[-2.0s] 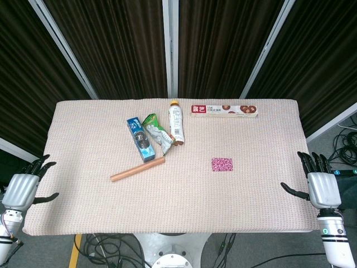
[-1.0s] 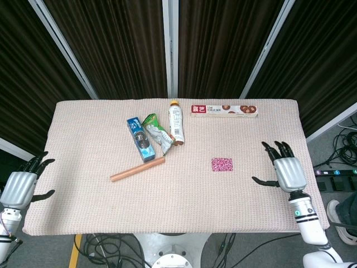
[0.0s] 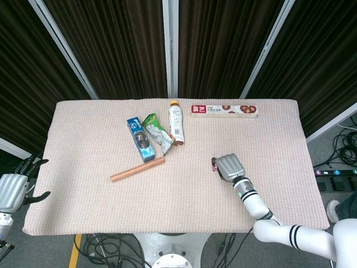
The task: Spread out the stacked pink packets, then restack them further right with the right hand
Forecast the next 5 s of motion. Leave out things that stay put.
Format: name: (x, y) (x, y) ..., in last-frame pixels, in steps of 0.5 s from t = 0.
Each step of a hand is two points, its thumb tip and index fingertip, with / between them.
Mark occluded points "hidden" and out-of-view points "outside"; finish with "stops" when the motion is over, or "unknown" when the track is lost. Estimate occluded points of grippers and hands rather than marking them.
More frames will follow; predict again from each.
pink patterned packet: (222, 164) (222, 164) (223, 164) (228, 165) (237, 166) (241, 166) (242, 166) (242, 166) (242, 166) (242, 166) (246, 166)
right robot hand: (219, 169)/(214, 165) (224, 170)/(219, 163) (225, 171)/(219, 163) (232, 172)/(226, 163) (240, 173)/(235, 164) (244, 173)/(239, 165) (235, 172)/(230, 164) (236, 173)/(231, 165) (238, 173)/(232, 164) (236, 173)/(231, 165) (240, 173)/(236, 165)

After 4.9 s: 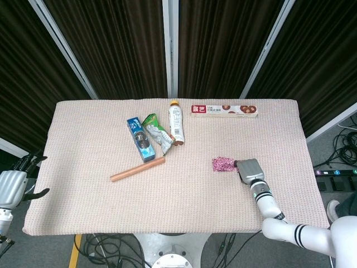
pink patterned packet: (227, 164) (222, 164) (222, 164) (222, 164) (222, 164) (224, 167) (225, 173) (226, 179) (226, 179) (226, 178) (226, 182)
right robot hand: (240, 173)/(235, 165) (242, 173)/(238, 165) (231, 173)/(226, 165) (229, 172)/(224, 164) (229, 170)/(224, 160) (230, 174)/(225, 165) (232, 179)/(227, 170) (232, 185)/(227, 176) (231, 184)/(225, 173) (230, 184)/(224, 174) (229, 186)/(223, 175)

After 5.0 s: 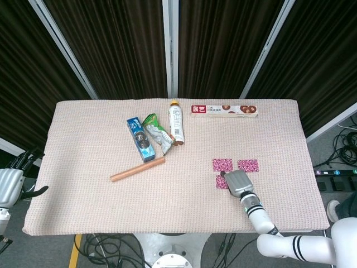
pink patterned packet: (223, 165) (223, 165) (223, 165) (223, 165) (223, 165) (223, 165) (223, 165) (223, 165) (235, 162) (244, 163) (248, 165)
left robot hand: (48, 187)/(45, 154) (46, 186)/(35, 155) (45, 187)/(37, 155) (44, 187)/(38, 155) (43, 187)/(38, 155) (43, 187)/(38, 155) (42, 187)/(38, 155) (43, 187)/(38, 155) (44, 187)/(38, 155) (47, 187)/(42, 155) (48, 187)/(46, 154)
right robot hand: (229, 186)/(223, 175) (231, 174)/(225, 156) (227, 173)/(223, 155) (224, 173)/(220, 156) (224, 173)/(220, 157) (224, 174)/(220, 157) (225, 174)/(220, 158) (225, 173)/(221, 157) (237, 170)/(233, 154) (248, 171)/(243, 155) (253, 173)/(246, 157)

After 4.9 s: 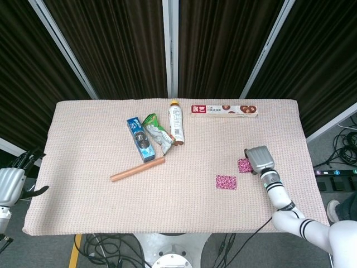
pink patterned packet: (226, 182) (226, 182) (226, 182) (226, 182) (226, 182) (226, 182) (226, 182) (226, 182) (226, 183) (233, 177) (244, 169)
left robot hand: (49, 186)/(46, 154) (48, 187)/(45, 154) (48, 186)/(45, 154) (48, 186)/(45, 153) (47, 185)/(41, 153) (44, 186)/(37, 153) (43, 186)/(36, 154) (42, 186)/(36, 154) (43, 186)/(36, 154) (44, 186)/(37, 154) (46, 185)/(41, 153)
right robot hand: (253, 173)/(247, 157) (252, 174)/(246, 159) (250, 174)/(243, 156) (243, 179)/(237, 161) (237, 188)/(232, 171) (233, 191)/(229, 174) (231, 190)/(227, 174) (230, 190)/(226, 174) (231, 190)/(226, 175) (238, 184)/(233, 169) (251, 176)/(246, 161)

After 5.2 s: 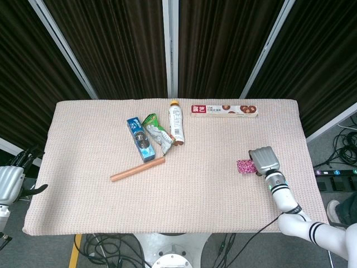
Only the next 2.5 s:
right robot hand: (258, 174)/(251, 159) (254, 173)/(248, 159) (254, 174)/(248, 157) (254, 173)/(248, 156) (248, 161)/(249, 141) (273, 162)/(292, 128)

